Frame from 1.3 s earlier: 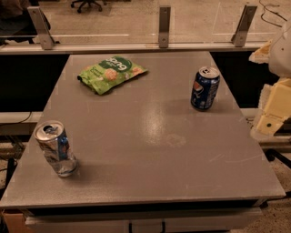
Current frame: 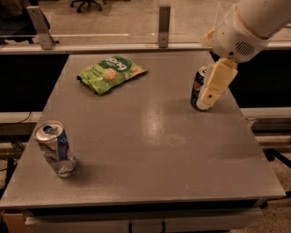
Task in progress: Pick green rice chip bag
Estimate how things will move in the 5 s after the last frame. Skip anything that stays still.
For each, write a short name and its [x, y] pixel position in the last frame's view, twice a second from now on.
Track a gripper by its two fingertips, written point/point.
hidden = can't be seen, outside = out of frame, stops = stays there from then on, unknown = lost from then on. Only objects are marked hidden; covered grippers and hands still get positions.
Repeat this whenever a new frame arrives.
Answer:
green rice chip bag: [111, 75] [111, 75] [111, 75] [111, 75] [111, 75] [111, 75] [111, 75] [111, 74] [108, 71] [103, 68] [94, 63]
robot gripper: [202, 106]/[201, 42] [180, 95]/[182, 34] [154, 89]/[156, 31] [128, 87]/[131, 32] [108, 89]/[115, 37] [97, 92]/[105, 43] [98, 94]/[106, 49] [100, 91]/[105, 58] [98, 84]/[102, 61] [94, 76]/[98, 60] [87, 68]/[91, 55]

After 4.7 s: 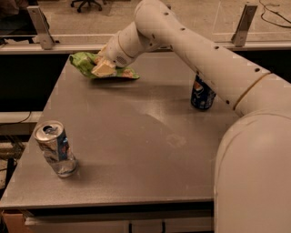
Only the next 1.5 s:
green rice chip bag: [102, 66] [90, 59] [81, 48] [76, 40]
robot gripper: [93, 73]/[97, 60] [84, 63]/[89, 51] [79, 51]/[83, 38] [76, 43]/[81, 29]

